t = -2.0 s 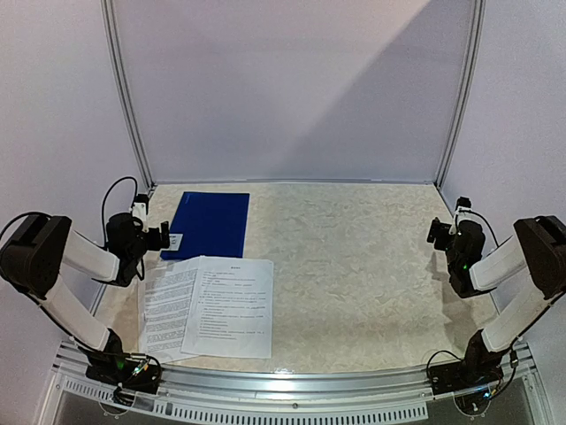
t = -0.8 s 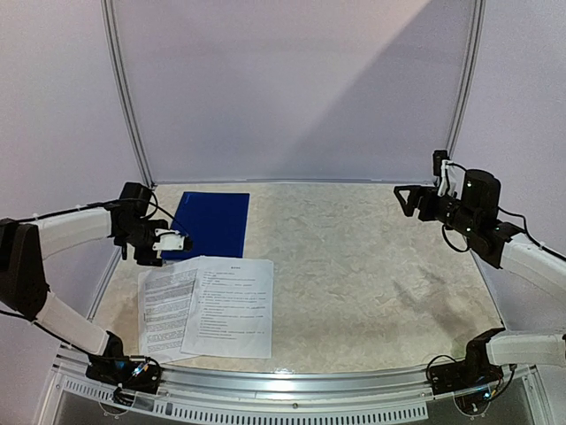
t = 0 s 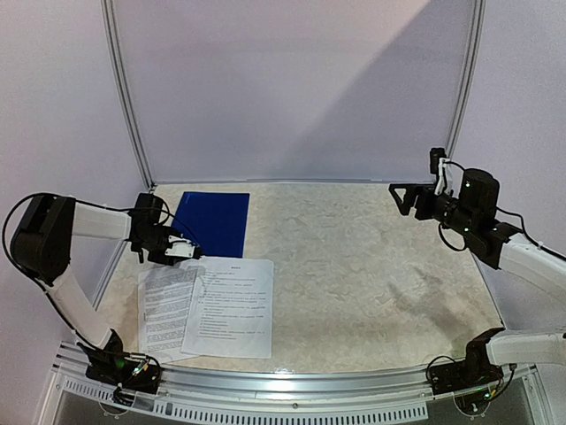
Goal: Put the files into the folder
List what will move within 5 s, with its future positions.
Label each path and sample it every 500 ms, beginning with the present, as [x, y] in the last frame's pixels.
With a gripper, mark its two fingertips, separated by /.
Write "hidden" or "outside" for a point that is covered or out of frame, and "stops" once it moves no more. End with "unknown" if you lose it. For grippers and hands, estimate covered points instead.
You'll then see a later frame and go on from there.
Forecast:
blue folder: [208, 225] [213, 220] [215, 215] [227, 199] [229, 204] [231, 206] [231, 207] [256, 212] [299, 222] [337, 237] [335, 254]
printed sheet with title: [230, 306] [230, 306] [230, 306] [230, 306] [230, 306] [230, 306] [230, 306] [234, 309] [240, 313] stops
robot's left gripper: [179, 244]/[176, 260] [181, 236]/[180, 249] [183, 236]/[183, 238] [191, 195]/[191, 195] [193, 202]/[193, 202] [194, 202]/[194, 203] [195, 203]/[195, 203] [176, 193]/[186, 200] [158, 182]/[180, 197] [186, 211]/[201, 233] [194, 223]/[206, 247]
robot's right gripper: [390, 187]/[415, 187] [383, 192]/[407, 191] [379, 192]/[403, 191] [355, 185]/[380, 195] [271, 200]/[289, 221] [262, 219]/[275, 244] [256, 222]/[258, 230] [267, 217]/[267, 217] [330, 184]/[330, 184] [398, 218]/[398, 218] [403, 243]/[419, 245]

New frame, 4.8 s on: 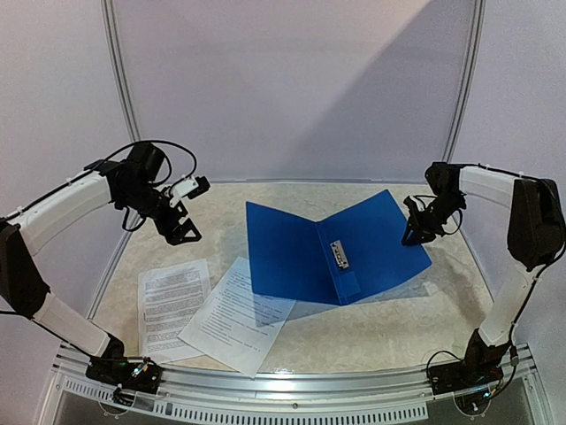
robot's left gripper: [187, 216]/[200, 239] [202, 216]/[218, 235] [234, 209]/[253, 203] [255, 233]/[270, 220] [265, 237]/[265, 236] [261, 244]/[261, 243] [264, 244]/[264, 244] [264, 244]/[264, 244] [264, 244]/[264, 244] [265, 239]/[265, 239] [265, 237]/[265, 237]
robot's right gripper: [403, 243]/[407, 244] [416, 229]/[437, 228] [308, 218]/[322, 216] [282, 239]/[294, 240] [285, 243]/[295, 245] [346, 249]/[356, 253] [342, 268]/[346, 271] [342, 276]/[344, 277] stops

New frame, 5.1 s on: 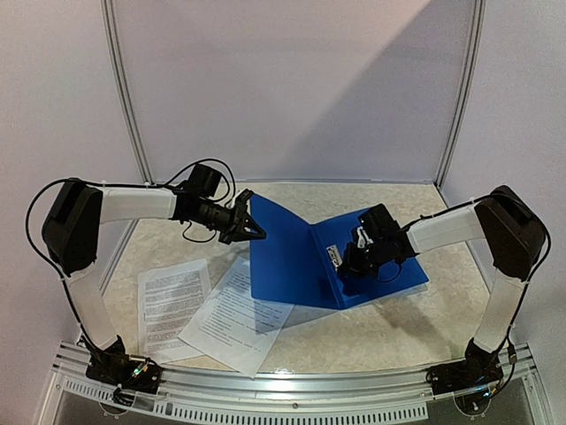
blue folder: [328, 256] [326, 253] [327, 253] [332, 255] [331, 255] [327, 250] [326, 248] [329, 256] [328, 264] [328, 271] [328, 274]
robot's left gripper: [265, 236]/[265, 236] [264, 235]/[264, 235] [263, 237]/[263, 237] [265, 241]/[265, 241] [265, 241]/[265, 241] [265, 237]/[265, 237] [264, 238]/[264, 238] [264, 242]/[264, 242] [263, 244]/[263, 244] [261, 250]/[261, 249] [261, 251]/[261, 251]
robot's right gripper: [342, 275]/[342, 275] [343, 272]/[343, 272] [345, 267]/[345, 267] [350, 268]/[350, 268] [348, 268]/[348, 268] [346, 264]/[346, 264] [346, 261]/[346, 261] [349, 263]/[349, 263] [347, 270]/[348, 270] [335, 247]/[342, 250] [335, 261]/[348, 245]

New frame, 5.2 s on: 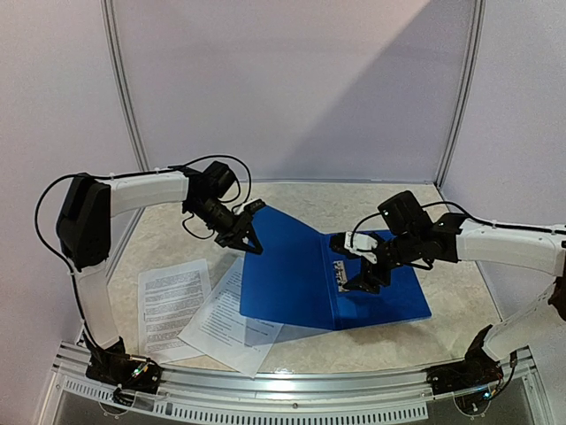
densely printed sheet: [174, 310] [174, 310] [174, 310] [174, 310] [174, 310] [174, 310] [174, 310] [176, 313] [182, 316] [190, 317] [190, 317]
robot's left gripper: [261, 252]/[261, 252] [261, 253]/[261, 253] [261, 253]/[261, 253] [261, 254]/[261, 254] [256, 258]/[265, 255] [215, 226]/[232, 224] [185, 282]/[200, 279] [192, 303]/[210, 299] [199, 305]/[213, 300] [212, 307]/[220, 301] [209, 305]/[219, 300]
robot's right gripper: [345, 286]/[348, 257] [339, 278]/[338, 262] [340, 260]/[340, 248] [334, 247]/[334, 236] [333, 220]/[337, 208] [324, 198]/[336, 189] [263, 277]/[280, 263] [256, 377]/[263, 350] [259, 381]/[258, 359] [257, 368]/[258, 347] [256, 368]/[257, 343]

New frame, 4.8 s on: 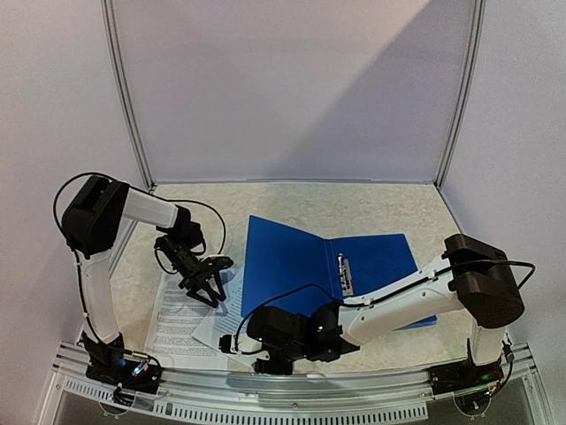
printed sheet with title: [254, 313] [254, 313] [254, 314] [252, 318] [249, 318] [246, 306] [243, 293] [229, 279] [193, 210] [188, 106] [212, 102]
robot's left gripper: [216, 305]/[224, 299] [205, 301]/[216, 297] [205, 301]/[216, 297] [205, 301]/[216, 297] [205, 301]/[216, 297] [205, 305]/[218, 300] [220, 308]/[225, 305] [212, 286]/[212, 286] [172, 219]/[172, 219] [155, 135]/[155, 135] [161, 138]/[161, 138]
robot's right gripper: [255, 364]/[256, 343] [259, 383]/[257, 355] [268, 367]/[268, 339] [266, 383]/[264, 351] [261, 374]/[260, 355] [261, 351]/[261, 345] [255, 340]/[255, 333] [251, 345]/[254, 317] [213, 304]/[231, 264] [235, 198]/[263, 188] [240, 155]/[261, 145]

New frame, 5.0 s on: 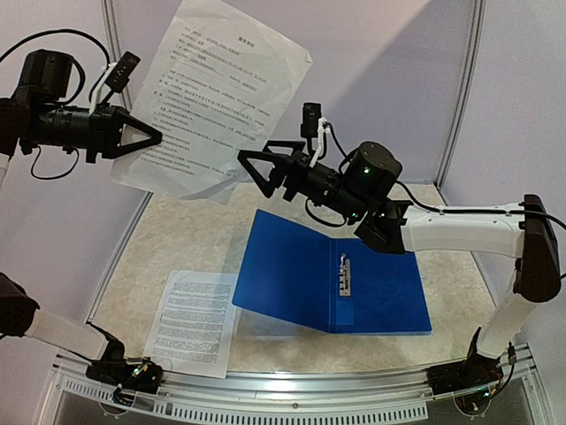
printed sheet with title: [212, 102] [239, 124] [287, 148] [340, 211] [393, 275] [394, 284] [390, 279] [388, 279] [385, 281] stops
robot's left gripper: [161, 138]/[161, 138] [173, 155]/[174, 156] [183, 180]/[201, 188] [220, 239]/[241, 237] [240, 260]/[252, 255] [247, 265]/[247, 264] stops
robot's right gripper: [240, 155]/[261, 145] [252, 136]/[252, 136] [314, 144]/[314, 144] [404, 238]/[404, 238] [411, 259]/[411, 259] [410, 270]/[410, 270] [410, 263]/[410, 263] [404, 271]/[404, 271] [400, 272]/[400, 272] [397, 269]/[397, 269] [401, 267]/[401, 267]

